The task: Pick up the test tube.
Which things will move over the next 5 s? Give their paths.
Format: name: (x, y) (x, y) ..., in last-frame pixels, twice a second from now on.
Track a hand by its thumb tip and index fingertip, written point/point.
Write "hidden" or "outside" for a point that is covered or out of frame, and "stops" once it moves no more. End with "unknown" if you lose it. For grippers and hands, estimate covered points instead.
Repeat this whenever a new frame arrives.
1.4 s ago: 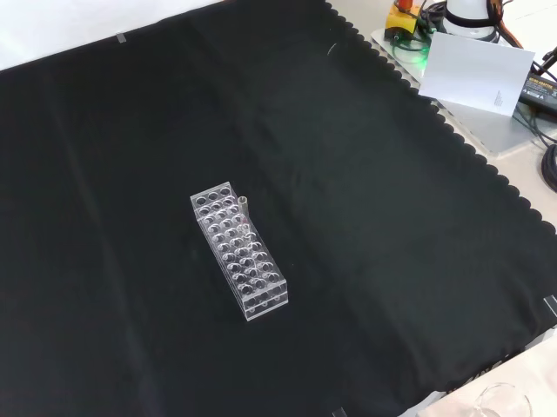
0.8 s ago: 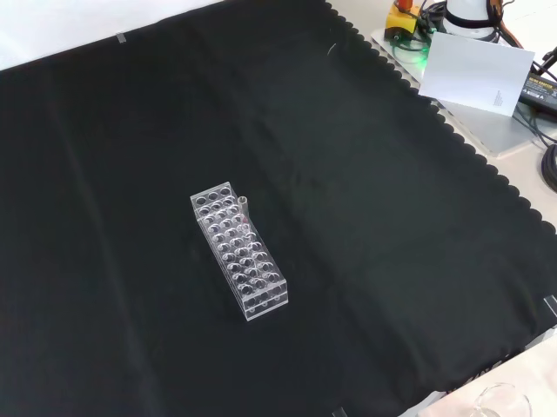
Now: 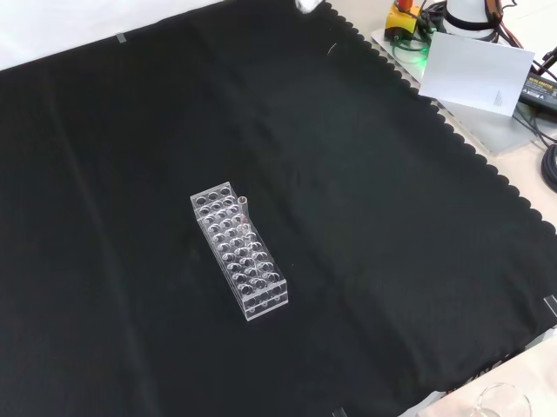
white five-fingered robot hand: outside outside outside (265, 191)/(210, 215) (265, 196)/(216, 219) (261, 201)/(220, 219) (254, 206)/(222, 219) (248, 203)/(230, 214) (244, 206)/(229, 210) (242, 202)/(229, 207) (241, 196)/(228, 205)

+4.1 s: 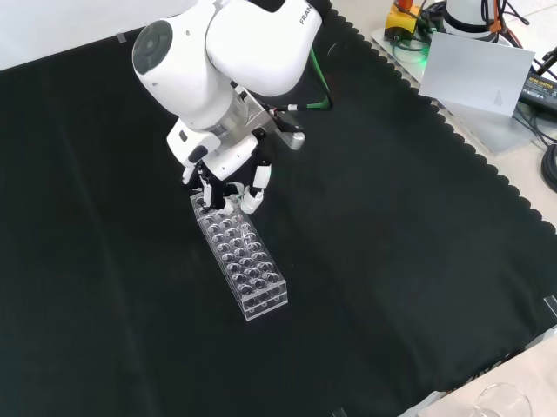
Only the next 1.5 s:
clear glass test tube: (243, 223) (241, 220) (240, 217) (232, 200)
white five-fingered robot hand: (244, 207)/(229, 209) (242, 201)/(228, 207) (241, 195)/(228, 205) (234, 181)/(221, 190)

